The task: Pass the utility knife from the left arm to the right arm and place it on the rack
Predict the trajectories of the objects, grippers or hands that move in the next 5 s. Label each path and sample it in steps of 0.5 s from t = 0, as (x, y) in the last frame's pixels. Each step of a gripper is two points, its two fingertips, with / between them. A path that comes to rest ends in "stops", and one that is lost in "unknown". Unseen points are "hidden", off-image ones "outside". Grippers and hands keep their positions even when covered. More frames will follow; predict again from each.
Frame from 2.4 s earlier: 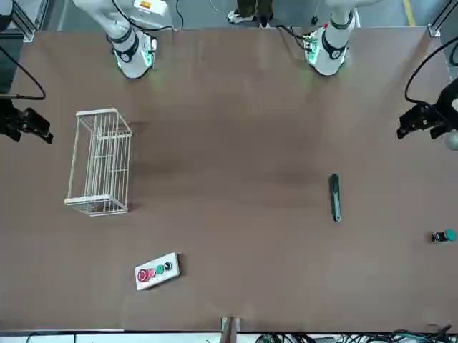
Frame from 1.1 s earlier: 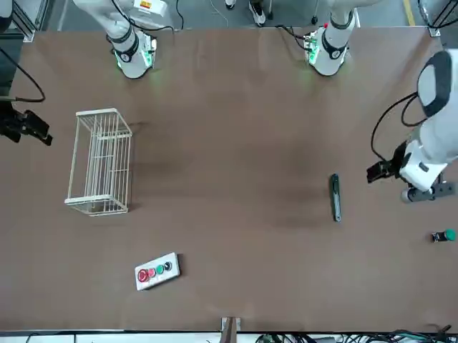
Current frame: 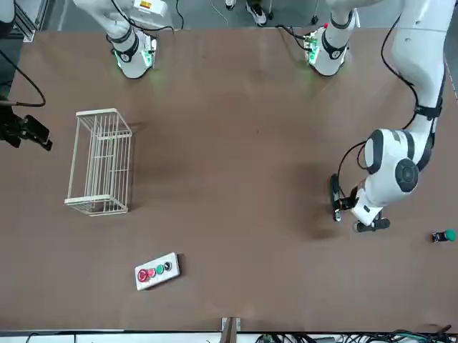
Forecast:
dark green utility knife: (336, 197) (336, 197) (336, 197) (336, 197) (337, 197) (338, 197) (339, 197) (309, 185) (279, 173) (249, 161) (239, 151)
left gripper: (50, 149)/(17, 146) (51, 148)/(18, 145) (52, 147)/(19, 144) (53, 146)/(20, 143) (60, 144)/(27, 142) (67, 141)/(34, 141) (74, 139)/(41, 141) (93, 128)/(65, 140) (113, 117)/(88, 140) (133, 106)/(112, 139) (161, 109)/(144, 129)
right gripper: (333, 208)/(346, 208) (333, 207)/(344, 207) (332, 207)/(343, 207) (331, 207)/(341, 207) (333, 207)/(342, 206) (334, 207)/(343, 206) (336, 208)/(345, 205) (310, 197)/(318, 193) (284, 187)/(291, 181) (258, 177)/(265, 169) (247, 166)/(253, 158)

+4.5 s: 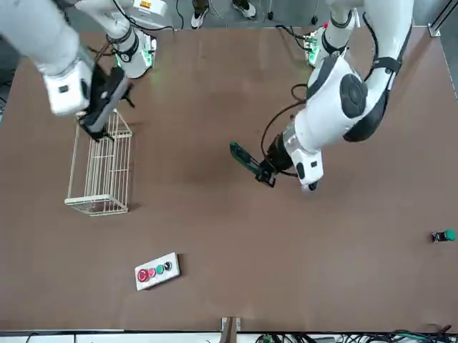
dark green utility knife: (249, 161) (239, 151) (228, 140) (222, 132) (223, 129) (224, 126) (224, 125) stops
left gripper: (133, 106)/(112, 139) (161, 109)/(144, 129) (189, 111)/(175, 118) (207, 113)/(196, 113) (211, 113)/(200, 116) (215, 114)/(203, 119) (217, 115)/(206, 121) (218, 116)/(208, 122) (218, 116)/(209, 123) (216, 117)/(208, 125) (214, 118)/(205, 127)
right gripper: (258, 177)/(265, 169) (247, 166)/(253, 158) (236, 155)/(242, 147) (229, 147)/(236, 139) (230, 144)/(237, 137) (231, 142)/(238, 135) (231, 140)/(238, 133) stops

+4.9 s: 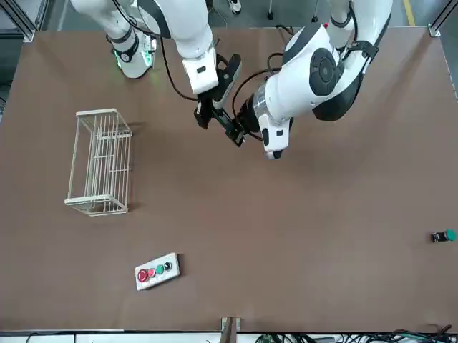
dark green utility knife: (223, 122) (223, 123) (221, 127) (192, 155) (146, 173) (107, 176) (91, 162) (93, 157) (95, 159) (96, 162) (95, 165)
left gripper: (214, 118)/(205, 127) (212, 119)/(203, 129) (208, 122)/(199, 132) (186, 140)/(178, 145) (144, 154)/(136, 157) (107, 156)/(99, 159) (92, 145)/(84, 147) (94, 142)/(86, 144) (96, 144)/(88, 146) (97, 147)/(89, 148) (97, 149)/(90, 150)
right gripper: (230, 137)/(237, 130) (227, 142)/(239, 131) (237, 152)/(248, 138) (258, 157)/(274, 151) (316, 161)/(334, 157) (353, 161)/(370, 158) (387, 147)/(401, 143) (396, 128)/(424, 123) (396, 122)/(428, 118) stops

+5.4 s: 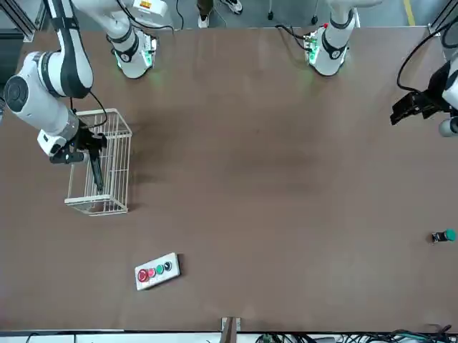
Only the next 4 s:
left gripper: (98, 151)/(90, 152) (99, 153)/(92, 154) (102, 154)/(94, 156) (111, 152)/(92, 154) (97, 150)/(74, 153) (79, 147)/(52, 152) (62, 145)/(32, 151) (45, 148)/(12, 150) (40, 148)/(6, 150)
right gripper: (392, 124)/(425, 118) (381, 122)/(414, 117) (382, 122)/(415, 117) (382, 122)/(415, 117) (382, 120)/(415, 115) (382, 117)/(416, 113) stops

